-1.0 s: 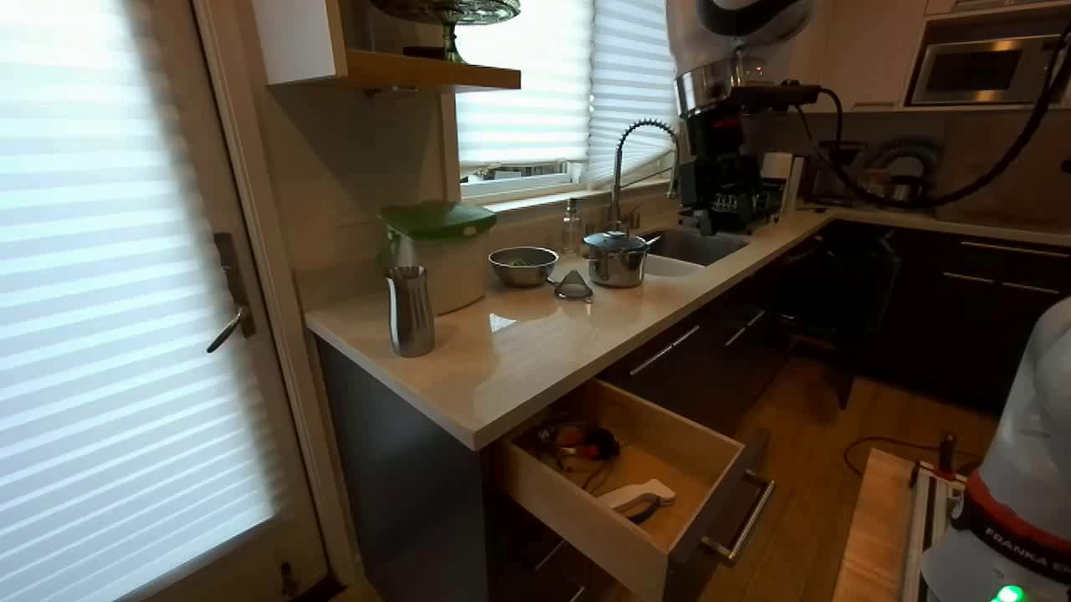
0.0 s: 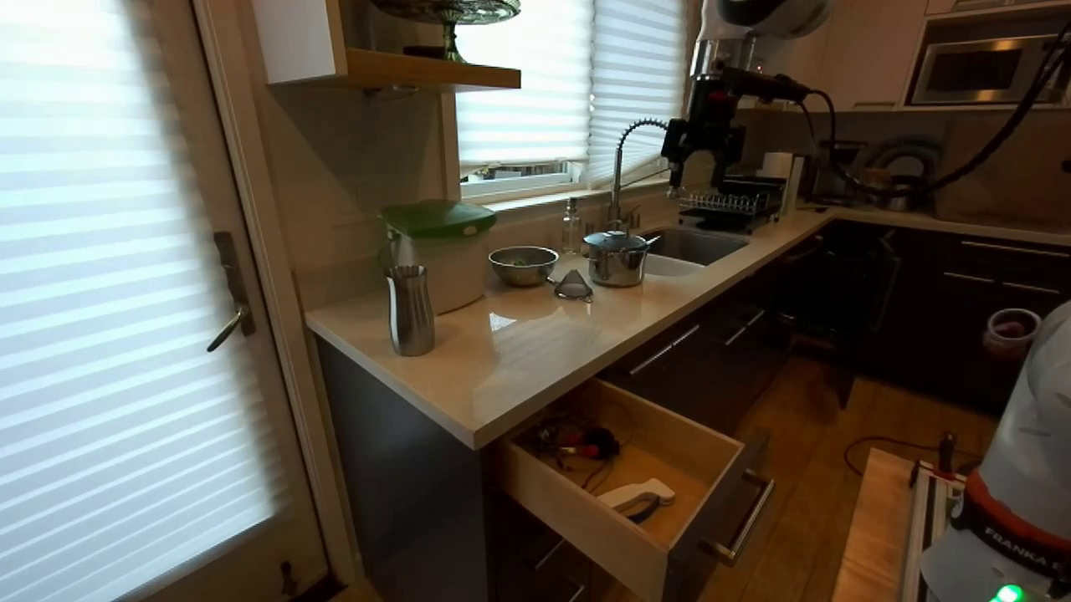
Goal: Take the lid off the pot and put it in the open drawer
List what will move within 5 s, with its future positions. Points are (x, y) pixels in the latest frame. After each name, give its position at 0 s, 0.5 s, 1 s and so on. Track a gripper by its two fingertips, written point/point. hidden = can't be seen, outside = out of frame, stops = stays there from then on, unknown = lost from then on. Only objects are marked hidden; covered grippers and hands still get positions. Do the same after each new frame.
gripper: (715, 189)/(677, 189) (731, 181)/(696, 178) (728, 182)/(700, 174) (718, 197)/(693, 187) (692, 188)/(670, 179) (651, 194)/(635, 193) (645, 202)/(629, 202) (634, 198)/(616, 203) (631, 218)/(614, 223) (625, 228)/(614, 230) (617, 230)/(615, 231)

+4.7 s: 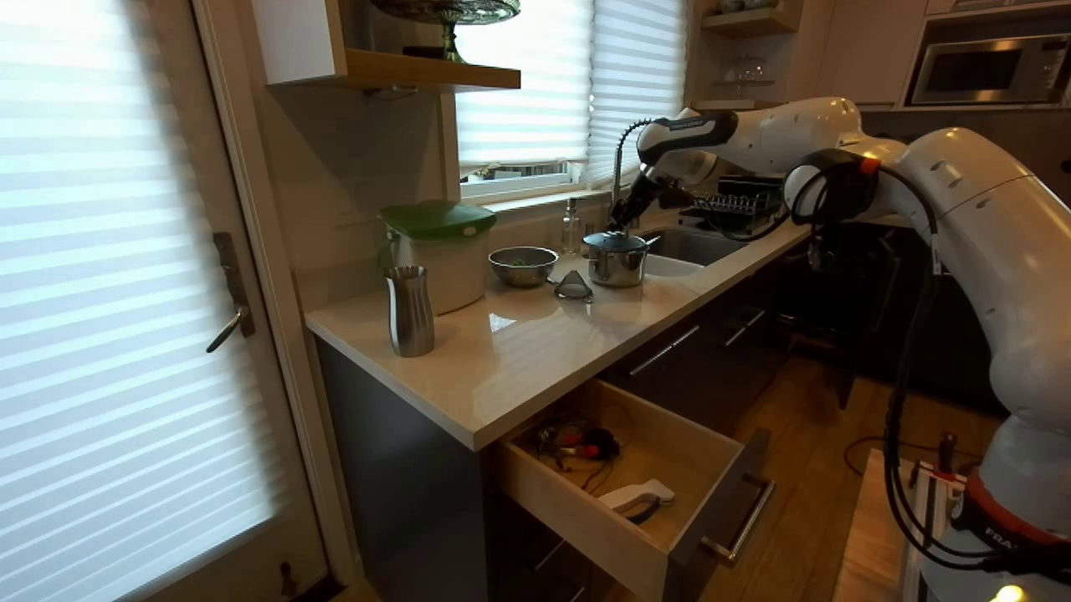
glass pot lid: (614, 241) (612, 240) (606, 230) (599, 219) (602, 233) (601, 256) (599, 307) (638, 327) (665, 339) (664, 365) (658, 396)
gripper: (621, 230)/(613, 231) (618, 230)/(615, 231) (612, 217)/(610, 218) (603, 206)/(602, 206) (605, 228)/(606, 227) (606, 236)/(607, 236) (588, 297)/(591, 297) (619, 307)/(625, 306) (662, 326)/(669, 325) (663, 347)/(670, 346) (645, 376)/(652, 376)

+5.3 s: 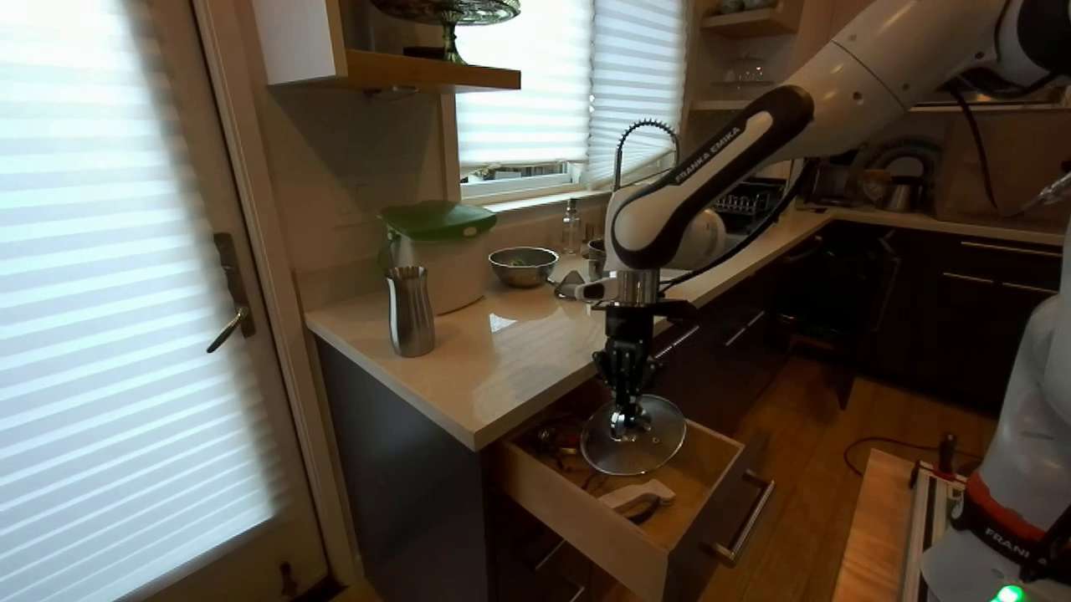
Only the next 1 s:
glass pot lid: (633, 435) (627, 459) (636, 495)
gripper: (624, 412)/(631, 414) (617, 436)/(623, 439) (627, 454)/(639, 459)

